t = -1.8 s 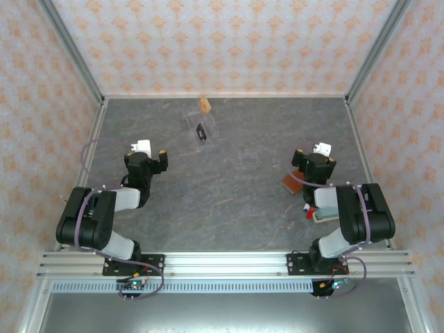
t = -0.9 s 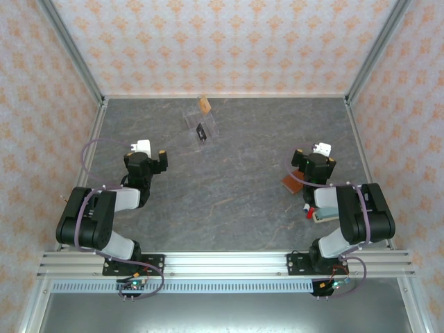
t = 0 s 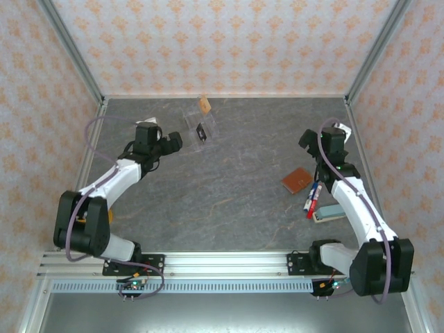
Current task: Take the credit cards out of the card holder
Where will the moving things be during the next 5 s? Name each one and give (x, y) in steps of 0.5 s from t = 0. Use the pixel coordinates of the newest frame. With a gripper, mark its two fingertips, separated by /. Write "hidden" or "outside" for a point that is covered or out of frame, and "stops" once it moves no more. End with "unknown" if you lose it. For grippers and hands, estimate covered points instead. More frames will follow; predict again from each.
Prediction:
clear acrylic card stand: (201, 126) (201, 126) (201, 126) (209, 131) (216, 135) stops
brown leather card holder: (297, 180) (297, 180) (297, 180) (297, 180) (297, 180) (295, 180) (268, 182) (249, 183) (248, 183) (248, 182) hidden
robot's left gripper: (154, 144)/(176, 138) (183, 150)/(194, 145) (189, 146)/(197, 142) (201, 153)/(211, 148) (213, 158)/(227, 154) (195, 145)/(214, 138) (176, 157)/(197, 149) (179, 165)/(200, 157) (214, 183)/(227, 179) (229, 187)/(238, 184) (236, 187)/(242, 184)
robot's right gripper: (311, 135)/(333, 149) (299, 145)/(321, 157) (298, 147)/(320, 159) (299, 147)/(320, 159) (299, 152)/(319, 164) (295, 167)/(312, 178) (267, 170)/(284, 175) (245, 169)/(260, 173) (255, 181)/(260, 184) (256, 183)/(259, 185) (253, 182)/(257, 184)

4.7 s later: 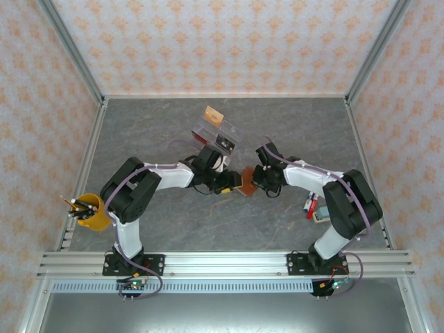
brown leather card holder: (248, 181) hidden hidden hidden (242, 182) (239, 184) (237, 185) (235, 183) stops
robot's left gripper: (233, 189)/(242, 185) (237, 185)/(239, 184) (220, 168)/(223, 168) (225, 176)/(228, 178) (224, 184)/(237, 192) (193, 170)/(216, 171) (189, 174)/(212, 171) (196, 193)/(215, 184) (209, 189)/(222, 182) (217, 186)/(227, 181) (223, 187)/(231, 182)
robot's right gripper: (255, 183)/(259, 185) (254, 181)/(259, 183) (271, 162)/(284, 170) (281, 161)/(296, 170) (280, 163)/(294, 172) (248, 166)/(263, 171) (246, 173)/(261, 176) (245, 191)/(259, 193) (240, 183)/(250, 185) (240, 175)/(247, 177) (238, 175)/(243, 177)

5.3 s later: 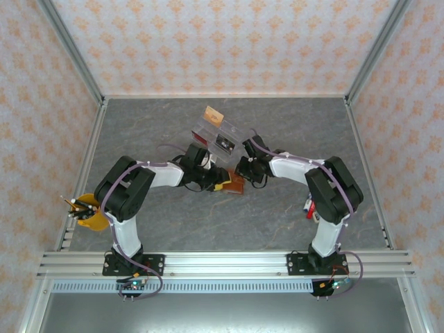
brown leather card holder: (234, 181) (236, 178) (235, 178) (235, 178) (234, 178) (230, 180) (227, 181) (223, 180) (211, 178) (208, 178) (214, 180)
robot's left gripper: (226, 185)/(231, 181) (230, 180)/(231, 179) (230, 180)/(231, 179) (229, 179)/(231, 178) (228, 179)/(229, 178) (215, 182)/(227, 177) (197, 178)/(217, 171) (179, 169)/(201, 160) (172, 167)/(194, 158) (171, 168)/(193, 159) (185, 176)/(204, 168)
robot's right gripper: (238, 173)/(243, 176) (239, 171)/(248, 175) (235, 177)/(245, 181) (239, 177)/(243, 178) (256, 181)/(256, 181) (249, 179)/(254, 181) (243, 178)/(247, 179) (236, 178)/(236, 178) (220, 167)/(220, 167) (226, 169)/(226, 169) (243, 176)/(243, 176)

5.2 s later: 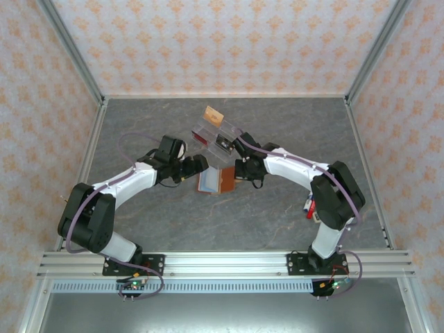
robot's left gripper: (190, 174)/(206, 166) (199, 179)/(212, 172) (201, 180)/(215, 172) (203, 180)/(217, 172) (211, 180)/(224, 173) (222, 180)/(234, 173) (225, 181)/(231, 178) (217, 177)/(222, 175) (201, 176)/(206, 173) (205, 177)/(209, 175) (205, 180)/(210, 177)
robot's right gripper: (243, 175)/(244, 175) (244, 176)/(244, 176) (244, 178)/(244, 178) (244, 179)/(244, 179) (244, 179)/(244, 179) (245, 178)/(245, 178) (246, 170)/(255, 172) (231, 166)/(237, 167) (218, 173)/(223, 173) (223, 177)/(226, 177) (225, 178)/(229, 179)

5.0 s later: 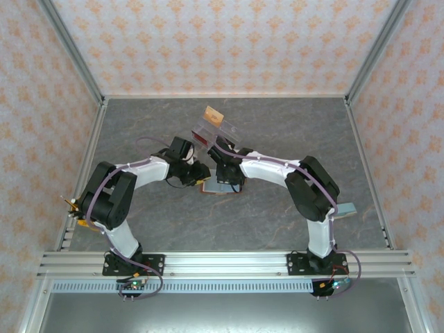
robot's left gripper: (205, 180)/(210, 177) (206, 181)/(211, 178) (210, 182)/(215, 179) (211, 182)/(216, 179) (214, 180)/(218, 178) (220, 177)/(224, 174) (229, 180)/(234, 177) (224, 181)/(229, 179) (222, 183)/(225, 181) stops
robot's right gripper: (225, 178)/(229, 179) (227, 180)/(230, 180) (228, 180)/(231, 180) (228, 180)/(230, 180) (228, 179)/(230, 180) (233, 176)/(236, 177) (244, 170)/(248, 171) (238, 174)/(241, 175) (235, 179)/(238, 180) (242, 178)/(245, 178) (239, 179)/(241, 179)

